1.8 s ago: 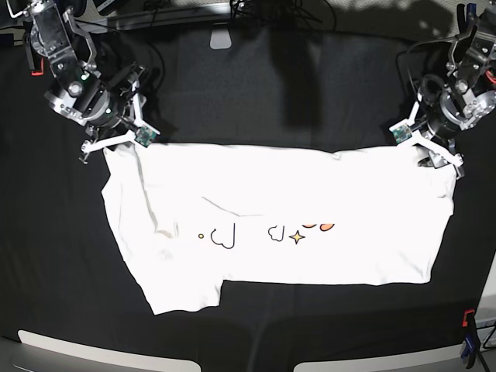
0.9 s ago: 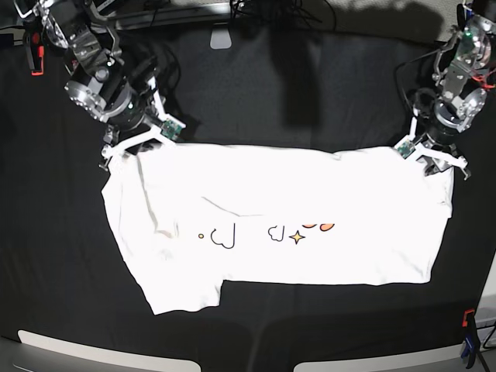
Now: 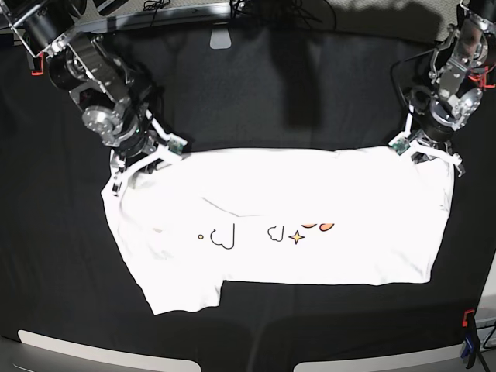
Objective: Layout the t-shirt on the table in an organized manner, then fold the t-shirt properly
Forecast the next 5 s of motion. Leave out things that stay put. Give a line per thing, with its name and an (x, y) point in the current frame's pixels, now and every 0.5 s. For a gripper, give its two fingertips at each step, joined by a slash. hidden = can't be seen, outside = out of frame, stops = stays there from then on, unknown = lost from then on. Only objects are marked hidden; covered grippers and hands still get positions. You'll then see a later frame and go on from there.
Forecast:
white t-shirt: (274, 219) (263, 195) (254, 160) (251, 150) stops
robot's left gripper: (414, 145)/(414, 145) (432, 139)/(432, 139) (428, 90)/(428, 89) (429, 85)/(428, 85) (462, 72)/(449, 58) (482, 144)/(466, 134) (432, 271)/(414, 262) (443, 249)/(429, 250) (424, 222)/(411, 224) (407, 221)/(395, 223) (403, 219)/(402, 219)
robot's right gripper: (148, 151)/(148, 153) (117, 134)/(117, 135) (104, 89)/(103, 90) (105, 83)/(105, 84) (128, 67)/(123, 84) (152, 131)/(138, 146) (165, 216)/(145, 225) (172, 212)/(154, 220) (173, 207)/(154, 215) (178, 207)/(159, 216) (151, 258)/(134, 261)

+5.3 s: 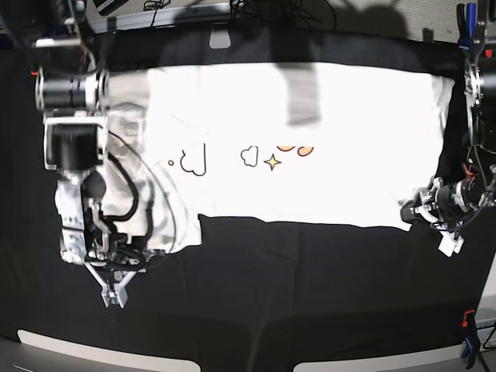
white t-shirt: (251, 149) (251, 149) (251, 149) (251, 149) (251, 149) (251, 149) (251, 153) (253, 164) (253, 165) (253, 163) (257, 146)
robot's left gripper: (403, 219)/(402, 219) (403, 219)/(402, 219) (403, 219)/(402, 219) (402, 218)/(402, 218) (402, 217)/(401, 217) (401, 215)/(401, 215) (401, 216)/(401, 216) (413, 239)/(413, 239) (416, 230)/(416, 230) (415, 214)/(415, 214) (436, 178)/(435, 177)
robot's right gripper: (145, 260)/(130, 261) (133, 234)/(118, 235) (141, 235)/(140, 235) (147, 246)/(146, 246) (139, 252)/(120, 255) (145, 231)/(126, 234) (142, 240)/(141, 241) (136, 275)/(135, 276) (158, 264)/(157, 264) (135, 246)/(134, 247) (113, 193)/(112, 193)

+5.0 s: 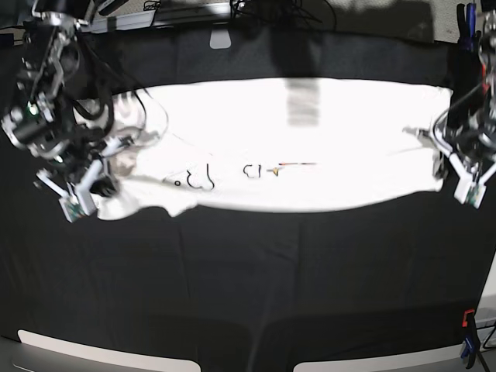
white t-shirt: (257, 146) (257, 129) stops
robot's left gripper: (436, 178)/(435, 177) (426, 138)/(426, 138) (439, 137)/(413, 127) (487, 161)/(460, 157) (492, 194)/(463, 190) (453, 193)/(435, 194) (440, 170)/(423, 170) (420, 167)/(419, 167) (428, 151)/(428, 151) (435, 113)/(431, 113) (446, 127)/(434, 126)
robot's right gripper: (113, 193)/(112, 193) (93, 150)/(92, 151) (117, 143)/(98, 150) (127, 177)/(104, 189) (127, 181)/(104, 193) (127, 176)/(104, 188) stops

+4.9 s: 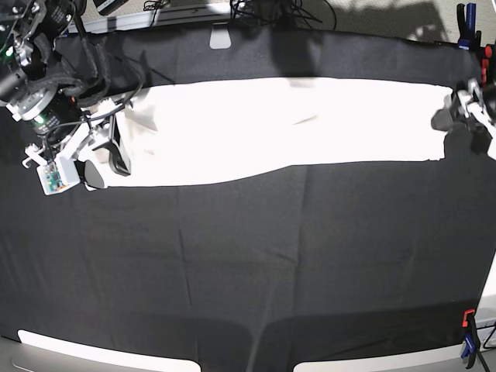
white t-shirt: (256, 129) (256, 129) (256, 129) (262, 129) (279, 129) (292, 128) (271, 127) (265, 127) (264, 127) (267, 127) (276, 128)
robot's left gripper: (445, 127)/(434, 126) (467, 135)/(453, 133) (440, 128)/(424, 126) (426, 116)/(411, 114) (438, 127)/(437, 127) (451, 146)/(449, 146) (364, 133)/(362, 132) (343, 134)/(324, 122) (329, 140)/(310, 128) stops
robot's right gripper: (127, 174)/(103, 186) (127, 173)/(104, 186) (127, 173)/(104, 186) (127, 173)/(104, 186) (127, 173)/(103, 186) (130, 174)/(107, 187) (130, 174)/(107, 187) (130, 172)/(104, 186) (106, 141)/(86, 142) (136, 125)/(124, 124) (201, 130)/(189, 132)

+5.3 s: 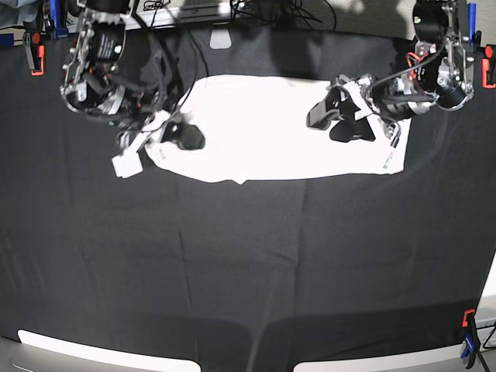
white t-shirt: (282, 129) (235, 131) (205, 131) (204, 131) (204, 131) (205, 131) (209, 129) (177, 129) (191, 133) (211, 135) (233, 136)
robot's left gripper: (329, 137)/(310, 125) (330, 137)/(311, 125) (330, 137)/(311, 125) (330, 137)/(311, 125) (330, 137)/(311, 125) (330, 137)/(311, 125) (330, 137)/(311, 125) (330, 137)/(311, 125) (327, 137)/(309, 124) (326, 144)/(307, 128) (324, 155)/(303, 135)
robot's right gripper: (194, 151)/(193, 151) (82, 174)/(81, 173) (98, 138)/(84, 136) (54, 138)/(38, 137) (64, 154)/(50, 151) (107, 151)/(95, 149) (119, 144)/(118, 144) (83, 149)/(81, 149) (106, 166)/(105, 166) (155, 179)/(154, 179) (215, 173)/(214, 173)

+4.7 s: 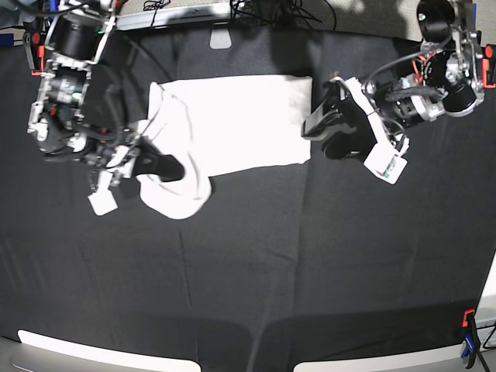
white t-shirt: (220, 135) (242, 137) (250, 135) (258, 132) (268, 127) (269, 129) (272, 128) (275, 133) (276, 146) (275, 144) (274, 142)
robot's left gripper: (324, 152)/(305, 133) (323, 154)/(303, 134) (323, 154)/(303, 134) (323, 154)/(303, 134) (324, 153)/(303, 133) (221, 64)/(208, 36) (265, 92)/(246, 70) (297, 95)/(281, 74) (322, 148)/(304, 128) (338, 164)/(318, 146) (370, 162)/(346, 146)
robot's right gripper: (176, 179)/(175, 179) (244, 165)/(243, 165) (276, 160)/(270, 162) (317, 128)/(310, 134) (298, 165)/(287, 177) (225, 226)/(211, 232) (241, 213)/(229, 216) (233, 175)/(222, 179) (224, 135)/(212, 140) (257, 105)/(246, 112) (202, 124)/(190, 128)

